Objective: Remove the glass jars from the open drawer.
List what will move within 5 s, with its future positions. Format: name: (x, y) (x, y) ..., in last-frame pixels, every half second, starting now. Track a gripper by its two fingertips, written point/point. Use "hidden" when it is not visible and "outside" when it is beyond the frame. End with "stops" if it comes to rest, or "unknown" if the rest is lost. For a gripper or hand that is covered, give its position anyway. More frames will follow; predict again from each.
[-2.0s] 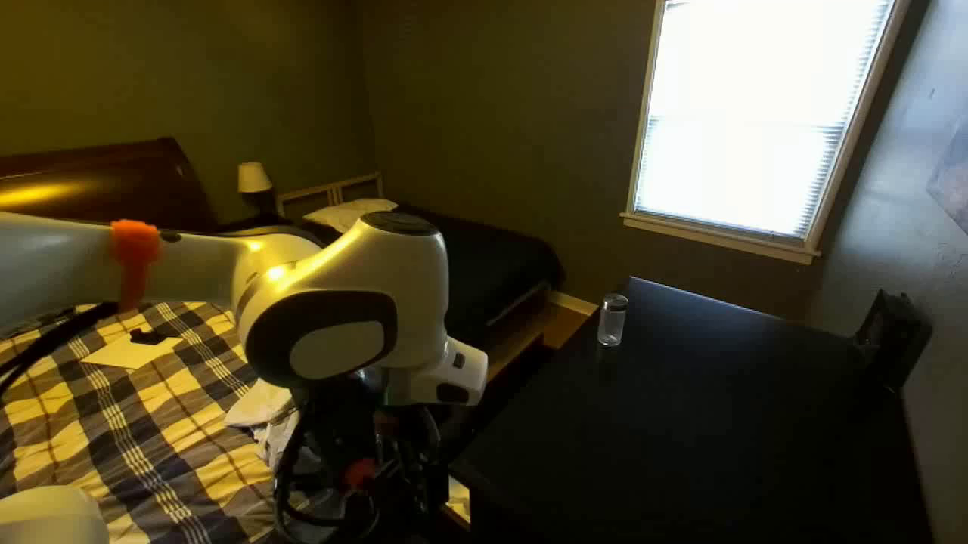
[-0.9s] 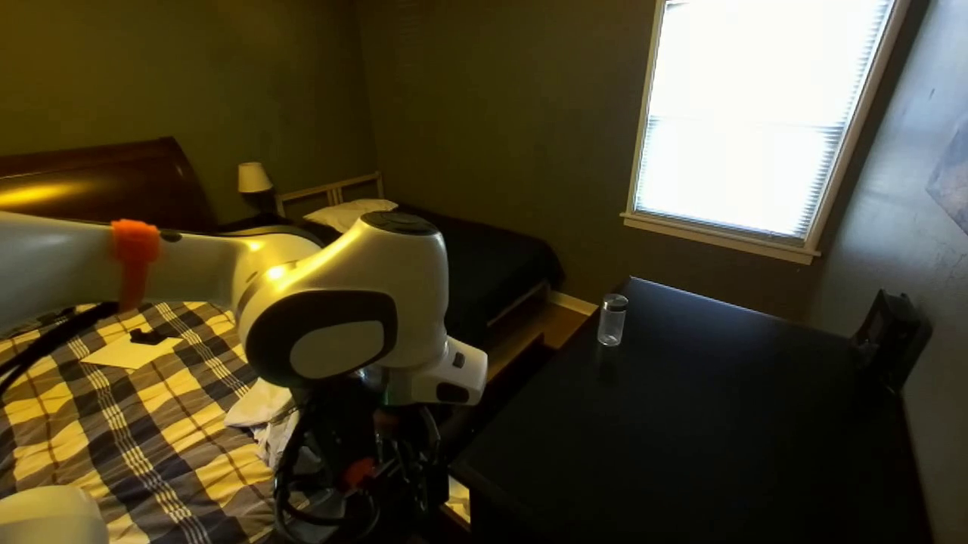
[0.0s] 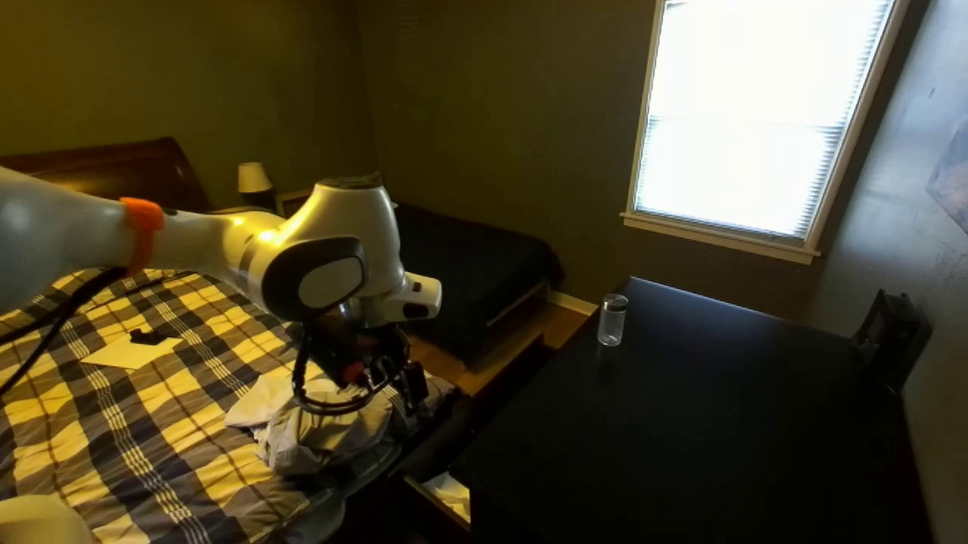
gripper: (414, 413)/(382, 385) (451, 416)/(435, 384) (475, 399)/(462, 367) (474, 398)/(462, 366) (496, 408)/(497, 375) (495, 419)/(506, 389) (513, 429)/(525, 400) (522, 434)/(536, 405) (527, 437)/(541, 409) stops

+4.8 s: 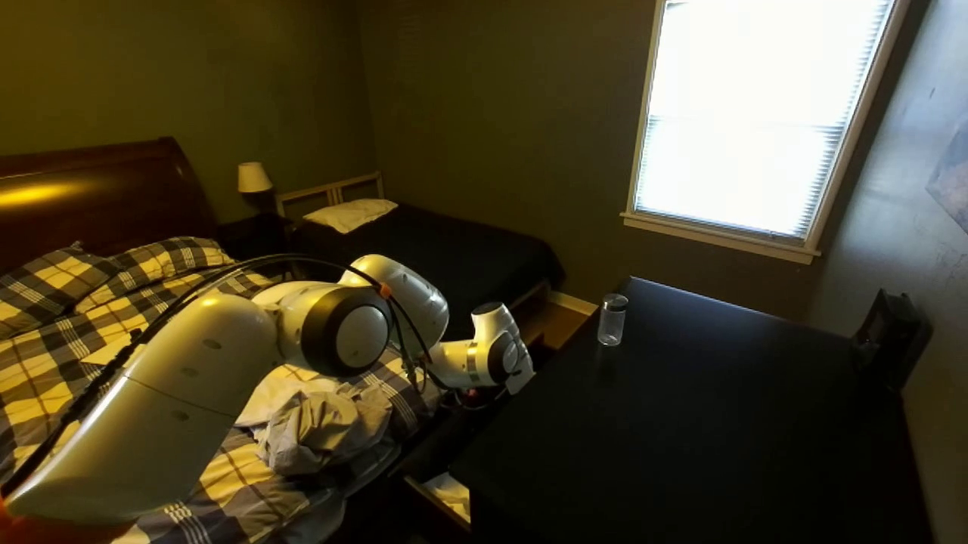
clear glass jar: hidden hidden hidden hidden hidden hidden (526, 367) (537, 343) (548, 318) (570, 307) (591, 305)
gripper: (532, 435)/(546, 408) (532, 435)/(546, 408) (534, 432)/(548, 405) (537, 436)/(549, 410) (540, 434)/(547, 420) (539, 421)/(546, 409) (530, 366)/(535, 356) (523, 331)/(530, 326) (544, 305)/(555, 299) (571, 299)/(586, 293) (590, 300)/(604, 292)

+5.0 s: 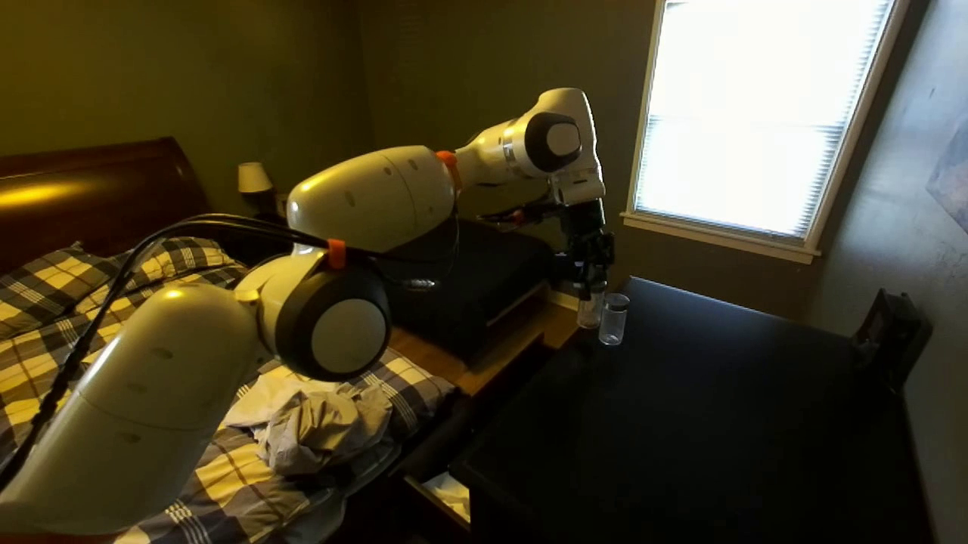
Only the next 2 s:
clear glass jar: (591, 305) (597, 311) (605, 316) (612, 321) (619, 325)
clear glass jar: (614, 320) (617, 320) (625, 324) (634, 329) (641, 332)
gripper: (590, 300)/(604, 292) (595, 308)/(610, 298) (603, 312)/(619, 302) (616, 319)/(634, 309) (600, 314)/(628, 295)

